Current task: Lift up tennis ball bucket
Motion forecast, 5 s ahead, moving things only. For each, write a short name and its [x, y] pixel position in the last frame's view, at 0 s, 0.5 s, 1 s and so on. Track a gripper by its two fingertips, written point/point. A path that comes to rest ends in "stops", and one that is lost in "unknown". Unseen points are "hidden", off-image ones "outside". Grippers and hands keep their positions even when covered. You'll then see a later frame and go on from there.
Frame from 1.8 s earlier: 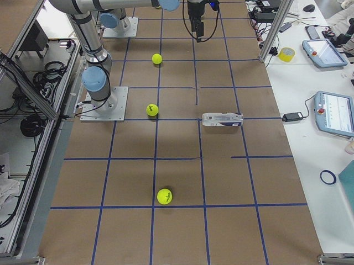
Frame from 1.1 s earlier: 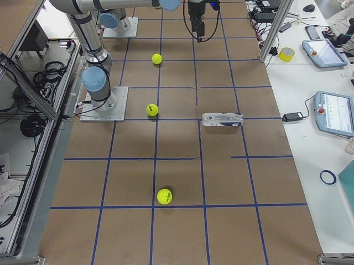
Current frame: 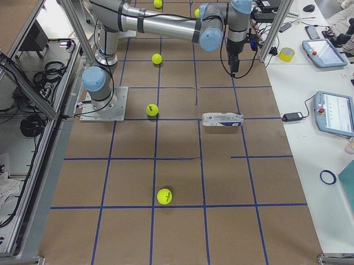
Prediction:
white tennis ball can: [222, 119] [222, 119] [222, 119] [222, 119] [223, 119] [224, 118] [223, 115] [221, 96] [218, 76] [212, 67] [207, 59]
robot's right gripper: [230, 64]/[232, 75] [238, 89]/[240, 100] [240, 106]/[244, 118] [238, 114]/[242, 126] [234, 119]/[238, 131] [235, 120]/[238, 129] [238, 114]/[241, 123] [236, 89]/[241, 97] [226, 67]/[234, 72] [217, 52]/[227, 54] [207, 47]/[217, 48]

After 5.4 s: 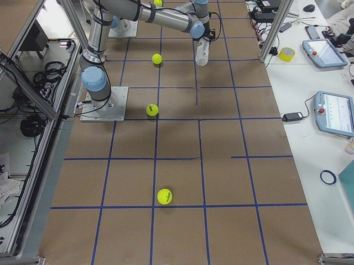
robot's left gripper: outside outside outside outside outside outside outside/[196, 2] [199, 19]/[199, 20] [199, 30]/[200, 29] [195, 38]/[196, 36] [195, 39]/[196, 37]
robot's right gripper: [200, 45]/[209, 44] [195, 44]/[204, 43] [193, 44]/[201, 43] [191, 42]/[201, 41] [193, 42]/[205, 40] [200, 40]/[213, 39] [210, 40]/[224, 41] [205, 41]/[217, 48] [195, 34]/[202, 44] [185, 23]/[188, 34] [185, 24]/[187, 35]

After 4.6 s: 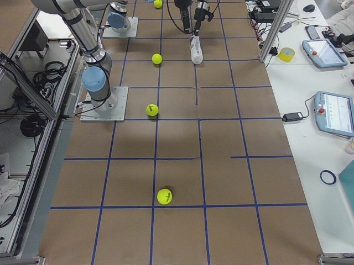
white tennis ball can: [196, 50] [197, 49] [199, 46] [202, 40] [204, 37] [206, 36] [208, 35] [208, 36] [210, 36] stops
robot's left gripper: [194, 38]/[196, 36] [195, 39]/[196, 37] [199, 34]/[199, 33] [203, 25]/[203, 25] [208, 17]/[209, 17] [213, 17]/[213, 17] [209, 25]/[209, 25] [207, 28]/[207, 28] [210, 28]/[210, 29] [210, 30]/[210, 32] [212, 21]/[213, 30]
robot's right gripper: [185, 23]/[187, 34] [185, 24]/[187, 35] [187, 26]/[188, 36] [196, 27]/[198, 38] [202, 26]/[204, 36] stops

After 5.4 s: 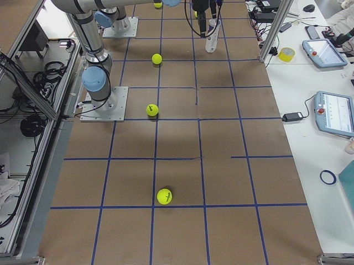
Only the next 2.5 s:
robot's left gripper: [214, 10]/[215, 18] outside/[202, 7] outside/[185, 5] outside outside outside

